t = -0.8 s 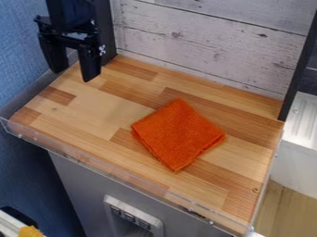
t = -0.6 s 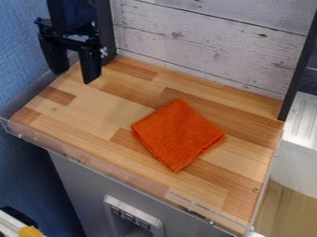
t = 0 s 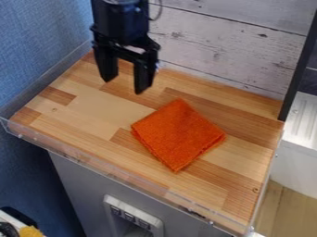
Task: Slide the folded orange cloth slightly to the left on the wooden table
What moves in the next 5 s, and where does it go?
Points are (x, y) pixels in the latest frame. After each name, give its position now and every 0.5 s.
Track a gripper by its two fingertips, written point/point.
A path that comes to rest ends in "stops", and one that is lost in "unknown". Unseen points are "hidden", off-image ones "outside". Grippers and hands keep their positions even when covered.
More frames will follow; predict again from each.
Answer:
folded orange cloth: (178, 134) (178, 134) (178, 134) (178, 134) (178, 133) (173, 128) (162, 124) (152, 124) (144, 124) (148, 123) (150, 123)
black robot gripper: (110, 79)/(142, 92) (142, 93)/(176, 108) (164, 114)/(181, 122) (176, 134)/(182, 137) (178, 142)/(183, 144) (173, 141)/(178, 143) (162, 137)/(167, 139) (152, 136)/(158, 138) (131, 117)/(151, 124) (122, 80)/(150, 88) (117, 58)/(149, 67)

